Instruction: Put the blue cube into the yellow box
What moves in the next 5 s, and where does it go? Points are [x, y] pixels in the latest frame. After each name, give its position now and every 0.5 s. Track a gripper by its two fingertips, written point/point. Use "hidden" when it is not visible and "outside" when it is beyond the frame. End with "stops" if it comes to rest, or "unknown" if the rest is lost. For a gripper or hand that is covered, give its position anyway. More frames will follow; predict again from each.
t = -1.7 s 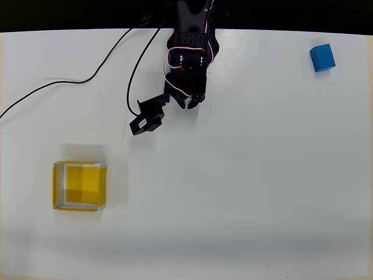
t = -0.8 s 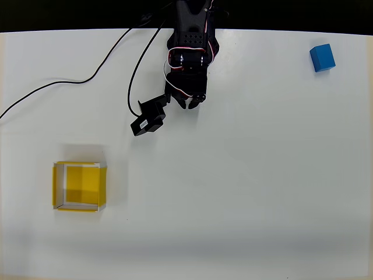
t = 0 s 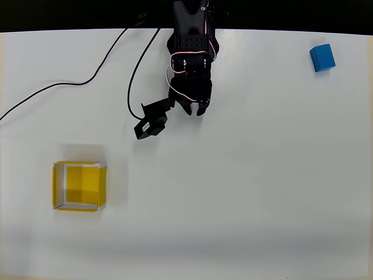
blue cube: [322, 58] [322, 58] [322, 58] hidden hidden [322, 58] [322, 58] [323, 58] [323, 58] [326, 86] [329, 113]
gripper: [192, 115]/[195, 115] [225, 131]/[237, 131] [279, 121]/[318, 125] [296, 88]/[332, 93] [304, 72]/[340, 73] [303, 64]/[336, 61] [304, 60]/[336, 55] [306, 61]/[334, 55] [306, 60]/[323, 55] [308, 60]/[320, 55] [335, 81]/[348, 73]

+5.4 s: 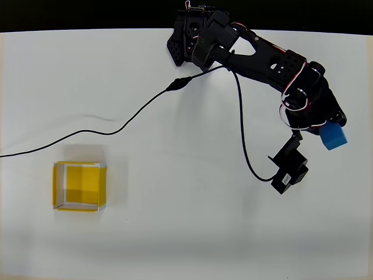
blue cube: [332, 135] [248, 183] [158, 192] [83, 185] [65, 188] [63, 187] [73, 180] [79, 176] stops
gripper: [322, 133]/[339, 127] [240, 189]/[259, 189] [145, 196]/[162, 203] [78, 178]/[90, 190] [61, 187]/[72, 199] [60, 183]/[70, 194] [62, 182]/[72, 196] [64, 190]/[78, 206] [109, 190]/[116, 194] [165, 152]/[165, 152] [184, 127]/[184, 127]

